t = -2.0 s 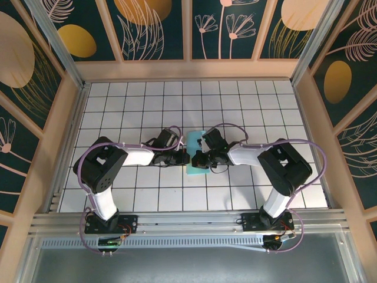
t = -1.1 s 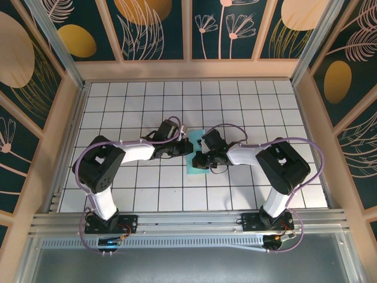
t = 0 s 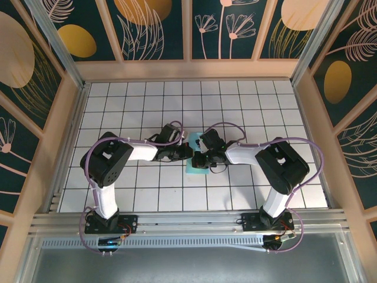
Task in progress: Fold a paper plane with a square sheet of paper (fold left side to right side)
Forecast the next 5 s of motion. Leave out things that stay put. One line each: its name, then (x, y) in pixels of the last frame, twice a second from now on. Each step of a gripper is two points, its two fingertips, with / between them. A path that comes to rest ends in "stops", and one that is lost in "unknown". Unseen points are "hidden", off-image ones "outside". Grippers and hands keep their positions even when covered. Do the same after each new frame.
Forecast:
robot's left gripper: (192, 155)/(192, 155) (190, 142)/(190, 142) (186, 139)/(186, 139) (189, 147)/(189, 147) (193, 141)/(193, 141) (190, 137)/(190, 137) (185, 128)/(185, 128) (177, 131)/(177, 131) (182, 147)/(182, 147) (191, 151)/(191, 151) (189, 152)/(189, 152)

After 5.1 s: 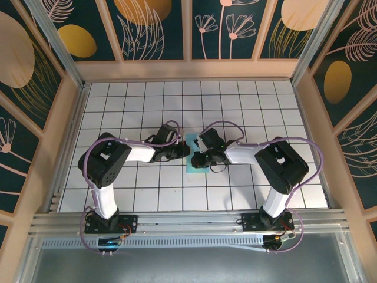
robot's left gripper: (189, 152)/(189, 152) (189, 152)/(189, 152) (189, 152)/(189, 152) (189, 152)/(189, 152) (189, 152)/(189, 152) (189, 152)/(189, 152) (189, 152)/(189, 152) (189, 152)/(189, 152) (189, 152)/(189, 152) (189, 152)/(189, 152) (176, 141)/(183, 140)
robot's right gripper: (193, 165)/(193, 165) (191, 157)/(196, 157) (207, 156)/(216, 159) (203, 163)/(211, 166) (201, 164)/(209, 167) (200, 164)/(209, 168) (199, 163)/(207, 167) (200, 156)/(207, 159) (202, 154)/(206, 156) (204, 155)/(204, 155) (204, 156)/(204, 156)

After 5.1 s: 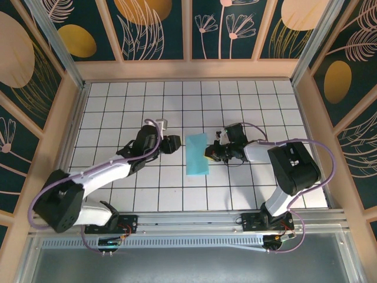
robot's left gripper: (172, 139)/(179, 139) (171, 150)/(180, 153) (194, 160)/(204, 167) (201, 164)/(212, 174) (198, 163)/(207, 170) (201, 165)/(202, 166) (204, 167)/(204, 167) (203, 163)/(203, 163) stops
robot's right gripper: (204, 155)/(204, 155) (204, 155)/(204, 155) (204, 155)/(204, 155) (204, 155)/(204, 155) (204, 155)/(204, 155) (204, 156)/(204, 156) (204, 143)/(209, 147) (227, 126)/(238, 134) (231, 145)/(240, 150) (215, 162)/(219, 164) (208, 170)/(208, 170)

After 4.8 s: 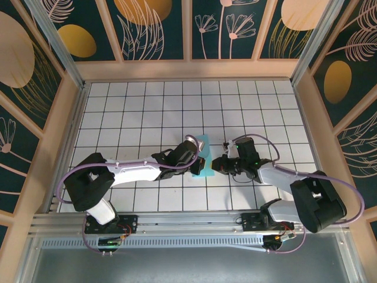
robot's left gripper: (203, 162)/(203, 162) (201, 164)/(201, 164) (200, 164)/(200, 164) (198, 163)/(198, 163) (194, 162)/(194, 162) (192, 162)/(192, 162) (190, 161)/(190, 161) stops

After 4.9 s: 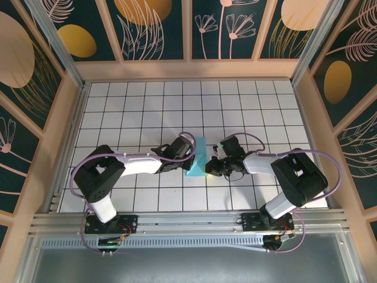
robot's left gripper: (190, 159)/(190, 159) (189, 159)/(189, 159) (189, 159)/(189, 159) (189, 159)/(189, 159) (189, 159)/(189, 159) (189, 159)/(189, 159) (189, 159)/(189, 159) (189, 159)/(189, 159) (189, 159)/(189, 159) (187, 147)/(190, 148) (191, 164)/(191, 164)
robot's right gripper: (205, 172)/(205, 172) (205, 172)/(205, 172) (205, 172)/(205, 172) (205, 171)/(205, 171) (203, 160)/(203, 160) (197, 156)/(197, 156) (197, 158)/(197, 158) stops

